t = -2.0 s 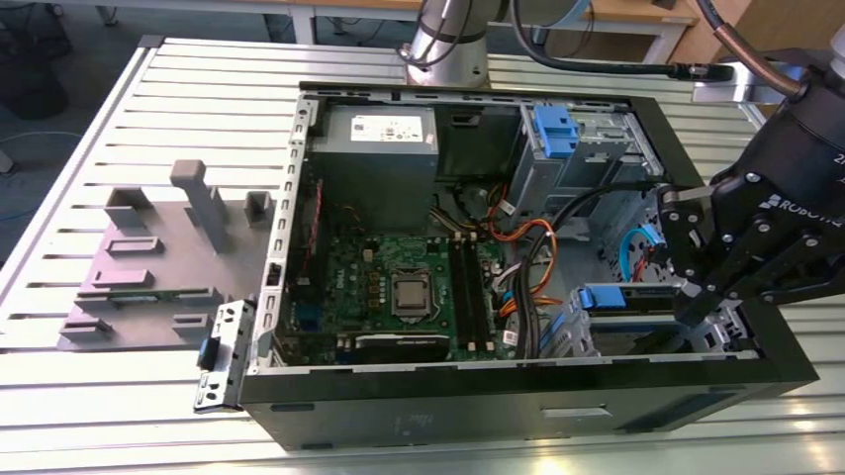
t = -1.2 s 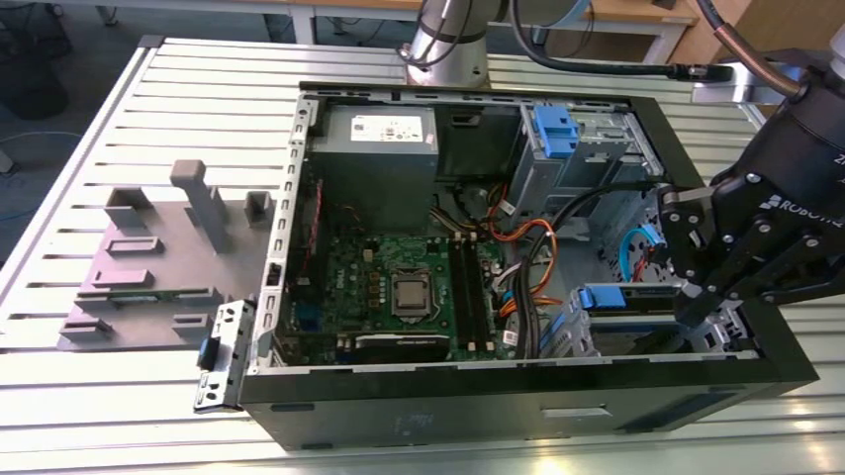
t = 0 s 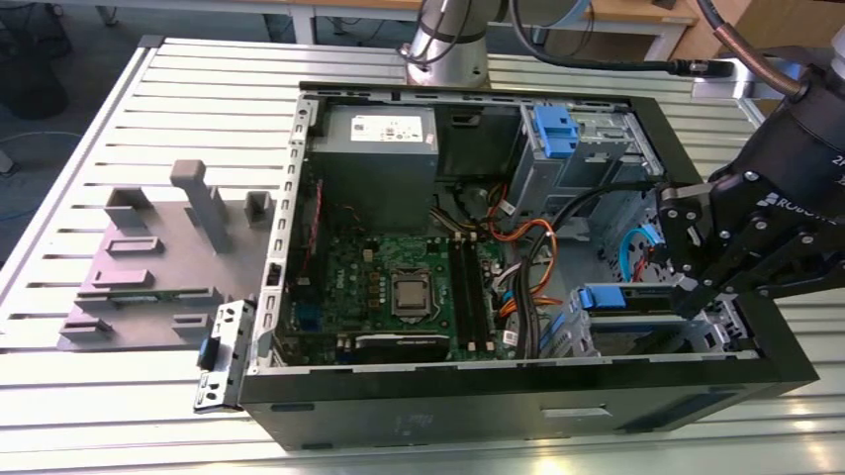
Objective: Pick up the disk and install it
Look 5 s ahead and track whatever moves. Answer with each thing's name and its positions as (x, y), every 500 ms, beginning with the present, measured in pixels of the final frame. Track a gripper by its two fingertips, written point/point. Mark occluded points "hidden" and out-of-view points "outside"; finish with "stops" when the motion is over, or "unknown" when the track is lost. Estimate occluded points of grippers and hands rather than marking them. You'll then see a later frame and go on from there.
gripper: (694, 304)/(695, 304) (693, 301)/(693, 302) (691, 298)/(691, 299) (688, 294)/(689, 294) (687, 291)/(687, 292) (686, 289)/(686, 290) (685, 288)/(685, 288) stops

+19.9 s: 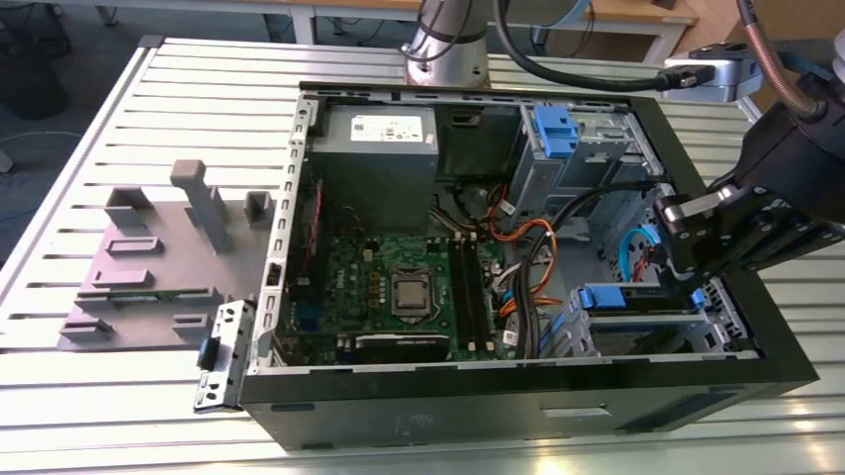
gripper: (684, 288)/(685, 288) (681, 282)/(682, 282) (677, 274)/(678, 274) (675, 270)/(676, 270) (675, 270)/(675, 270) (675, 267)/(675, 267) (684, 266)/(684, 266) (690, 263)/(690, 263) (692, 258)/(692, 258) (700, 257)/(700, 257) (706, 256)/(706, 256)

